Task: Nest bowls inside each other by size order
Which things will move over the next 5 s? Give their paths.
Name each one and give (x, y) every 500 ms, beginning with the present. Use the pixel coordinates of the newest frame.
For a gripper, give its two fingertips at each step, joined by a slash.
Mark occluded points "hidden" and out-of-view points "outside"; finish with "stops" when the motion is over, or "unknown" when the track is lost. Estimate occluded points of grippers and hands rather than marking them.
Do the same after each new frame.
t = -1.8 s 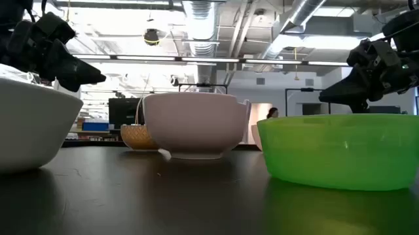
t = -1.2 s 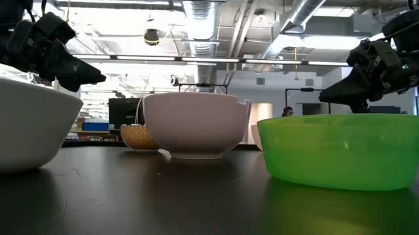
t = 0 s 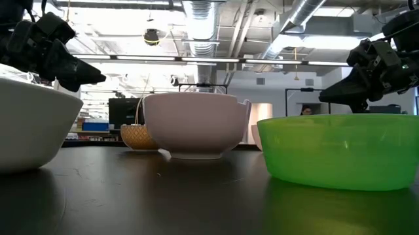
light peach bowl: (280, 138) (280, 138) (280, 138) (280, 138) (280, 138) (280, 138) (273, 132) (238, 106) (202, 79) (194, 91) (197, 107)
left gripper: (105, 78)/(100, 72) (105, 78)/(100, 72) (107, 77)/(105, 70) (110, 75)/(110, 68) (110, 74)/(111, 66) (110, 74)/(110, 66) (110, 74)/(110, 66) stops
right gripper: (319, 99)/(321, 93) (319, 99)/(321, 93) (314, 77)/(315, 73) (309, 56)/(310, 53) (306, 84)/(303, 80) (300, 111)/(296, 108) (290, 127)/(285, 125) (260, 100)/(255, 97) (229, 73)/(225, 70) (218, 87)/(214, 84) (216, 95)/(211, 91)

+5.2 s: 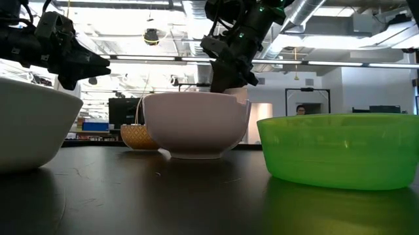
white bowl: (26, 125) (26, 125) (26, 125) (26, 125) (26, 125) (26, 125) (26, 125) (26, 125) (26, 125) (35, 105) (89, 29)
left gripper: (111, 71)/(110, 63) (111, 71)/(110, 63) (111, 71)/(110, 63) (111, 71)/(110, 63) (111, 71)/(110, 63) (111, 71)/(110, 63) (111, 71)/(110, 63) (110, 72)/(110, 64) (110, 76)/(109, 67) (108, 79)/(107, 70) (107, 83)/(105, 74)
right gripper: (215, 97)/(209, 93) (212, 83)/(204, 76) (216, 93)/(208, 88) (220, 103)/(213, 99) (202, 97)/(197, 92) (150, 64)/(150, 55) (99, 31)/(102, 19) (50, 45)/(55, 30) (14, 97)/(6, 82) (49, 99)/(44, 87) (118, 14)/(113, 7)

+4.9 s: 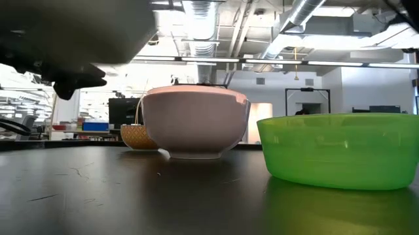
white bowl: (77, 23) (136, 54) (194, 85) (194, 82) (194, 89) (197, 101) (198, 96) hidden hidden hidden hidden
right gripper: (108, 7)/(103, 0) (159, 42)/(155, 37) (209, 77)/(206, 74) (205, 77)/(202, 73) (205, 86)/(203, 82) (210, 98)/(207, 94) (212, 84)/(207, 80) (213, 49)/(205, 55) (163, 74)/(158, 69) (159, 124)/(153, 120) (156, 132)/(152, 129)

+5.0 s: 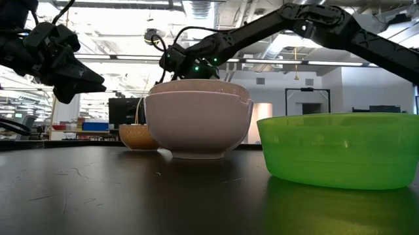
orange patterned bowl: (142, 138) (156, 88) (179, 38) (192, 46) (195, 75) hidden hidden hidden hidden hidden hidden
right gripper: (156, 132)/(152, 129) (169, 87)/(166, 84) (192, 41)/(189, 37) (211, 50)/(208, 46) (215, 78)/(211, 74) (217, 94)/(214, 91) (216, 104)/(211, 100) (215, 105)/(209, 101) (219, 90)/(212, 85) (251, 60)/(245, 54) (333, 106)/(325, 104)

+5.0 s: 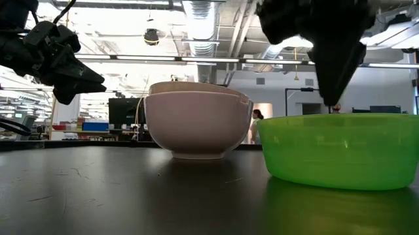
green translucent bowl: (340, 151) (340, 151) (287, 92) (235, 34) (209, 47) (198, 77) hidden hidden hidden hidden hidden
right gripper: (333, 106)/(325, 104) (336, 144)/(332, 139) (299, 87)/(294, 82) (261, 30)/(257, 26) (234, 49)/(230, 45) (218, 80)/(214, 76) (216, 95)/(211, 92) (223, 78)/(215, 72) (270, 31)/(265, 27) (301, 38)/(304, 29) (322, 63)/(330, 52)

